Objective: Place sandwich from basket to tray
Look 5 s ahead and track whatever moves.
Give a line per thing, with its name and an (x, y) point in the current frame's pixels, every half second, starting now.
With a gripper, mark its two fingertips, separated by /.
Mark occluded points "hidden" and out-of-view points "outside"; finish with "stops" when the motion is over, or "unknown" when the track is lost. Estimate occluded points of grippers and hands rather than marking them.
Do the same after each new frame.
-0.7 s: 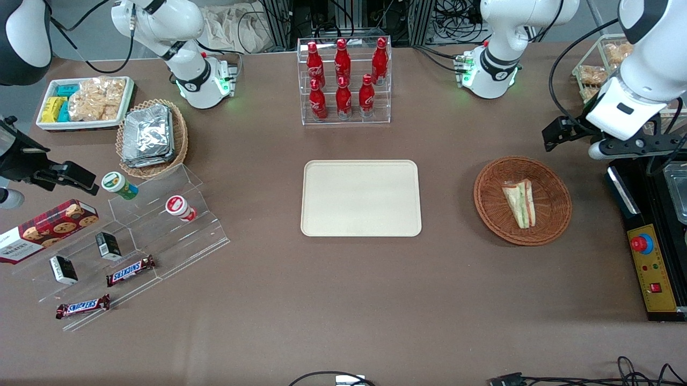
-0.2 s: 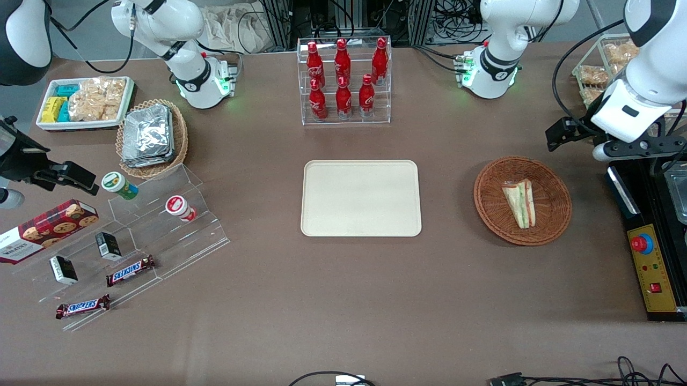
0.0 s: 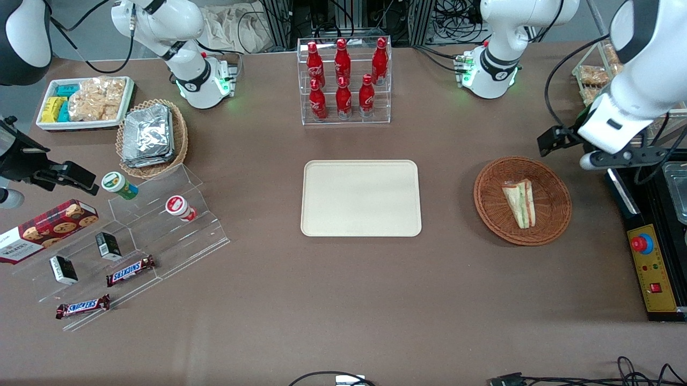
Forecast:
wrapped triangular sandwich: (520, 203) (520, 203) (520, 203) (520, 203) (520, 200) (530, 187) (560, 149) (519, 155) (471, 173) (422, 191) (403, 201)
gripper: (543, 154)/(583, 150) (523, 190)/(555, 185) (511, 203)/(540, 199) (510, 203)/(537, 198) (515, 203)/(526, 202) (526, 187)/(532, 186) (569, 144)/(576, 143) (494, 145)/(502, 144) (410, 143)/(417, 142) (398, 183)/(404, 182) (400, 200)/(405, 200)

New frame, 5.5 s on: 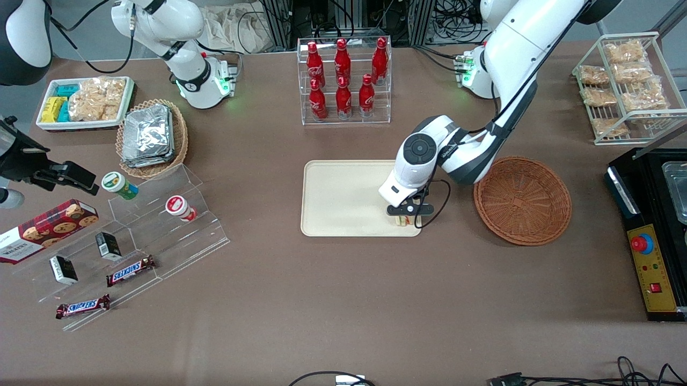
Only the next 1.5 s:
gripper: (399, 200)/(405, 200) (393, 200)/(418, 199) (414, 188)/(448, 183) (516, 178)/(560, 175)

